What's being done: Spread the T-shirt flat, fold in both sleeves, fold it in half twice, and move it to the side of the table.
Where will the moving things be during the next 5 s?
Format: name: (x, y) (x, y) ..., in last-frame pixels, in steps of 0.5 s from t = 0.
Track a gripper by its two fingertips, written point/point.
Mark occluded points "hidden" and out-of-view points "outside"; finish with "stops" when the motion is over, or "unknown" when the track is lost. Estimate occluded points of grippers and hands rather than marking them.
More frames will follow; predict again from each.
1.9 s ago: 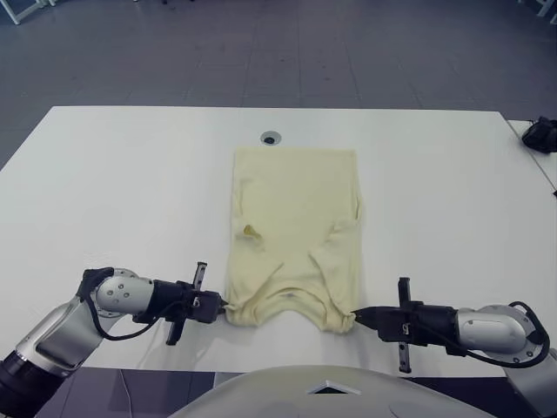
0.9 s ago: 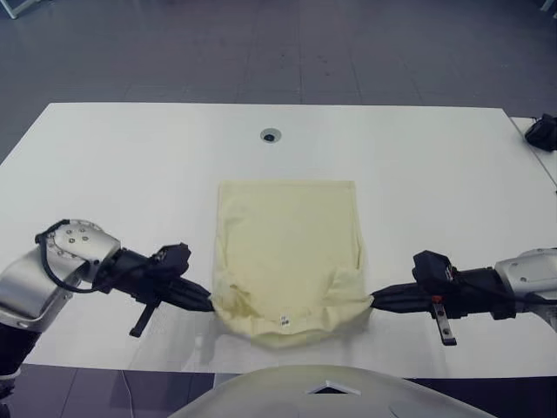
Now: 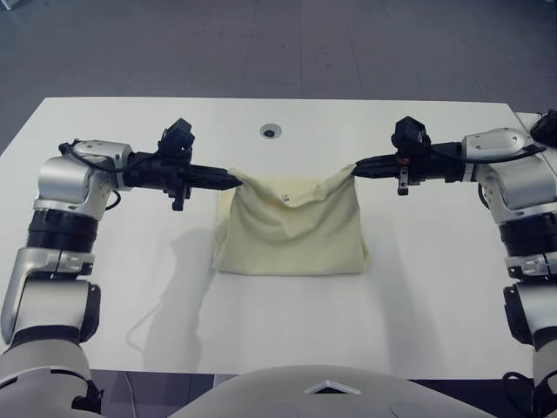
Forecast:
pale yellow T-shirt: (292, 225) (292, 221) (292, 220) (292, 219) (291, 226) (288, 242) (285, 259) (289, 251) (292, 244) (294, 239) (294, 239)
left gripper: (243, 181)/(241, 185) (242, 177)/(241, 180) (238, 158)/(236, 163) (234, 159)/(240, 173) (233, 170)/(252, 202) (233, 150)/(249, 188) (232, 129)/(247, 175) (231, 181)/(242, 228) (230, 233)/(238, 281) (232, 277)/(233, 330) (245, 284)/(238, 327)
right gripper: (355, 164)/(352, 173) (350, 170)/(347, 176) (356, 158)/(349, 166) (356, 152)/(345, 170) (345, 158)/(332, 192) (342, 159)/(328, 199) (339, 160)/(324, 206) (351, 196)/(335, 240) (364, 232)/(346, 275) (364, 273)/(355, 324) (352, 284)/(363, 335)

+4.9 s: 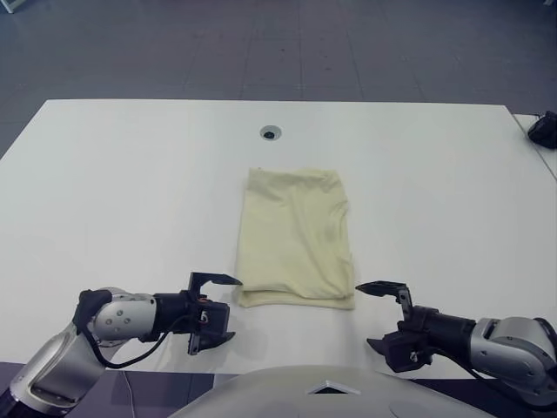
pale yellow T-shirt: (294, 239) (294, 239) (295, 239) (296, 238) (307, 254) (314, 271) (316, 248) (319, 233) (313, 226) (312, 215) (319, 223)
left gripper: (243, 284)/(236, 333) (252, 283)/(247, 306) (252, 286)/(248, 301) (252, 289)/(249, 297) (255, 305)/(254, 310) (263, 324)/(263, 329) (264, 238)/(265, 243) (284, 182)/(285, 186) (275, 185)/(277, 188) (270, 125)/(278, 138) (261, 122)/(276, 146)
right gripper: (355, 287)/(366, 340) (342, 271)/(351, 318) (341, 279)/(348, 311) (341, 288)/(346, 303) (350, 318)/(354, 326) (362, 330)/(365, 338) (370, 244)/(364, 254) (372, 204)/(365, 213) (360, 201)/(354, 209) (370, 146)/(360, 160) (375, 165)/(360, 186)

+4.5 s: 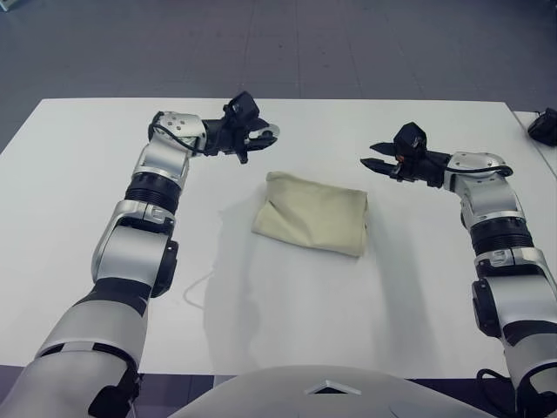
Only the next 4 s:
pale yellow T-shirt: (312, 215) (319, 223) (326, 231) (340, 249) (358, 273) (385, 257) (422, 249) (454, 253) (485, 256)
left gripper: (270, 125)/(278, 138) (261, 122)/(276, 146) (252, 119)/(274, 153) (231, 117)/(261, 157) (181, 101)/(232, 119) (168, 88)/(229, 93) (169, 94)/(230, 98) (170, 107)/(232, 109) (171, 119)/(233, 120)
right gripper: (370, 146)/(360, 160) (375, 165)/(360, 186) (381, 184)/(360, 212) (397, 206)/(369, 241) (368, 226)/(340, 262) (374, 217)/(342, 242) (411, 194)/(369, 208) (429, 172)/(378, 179) (446, 150)/(386, 149)

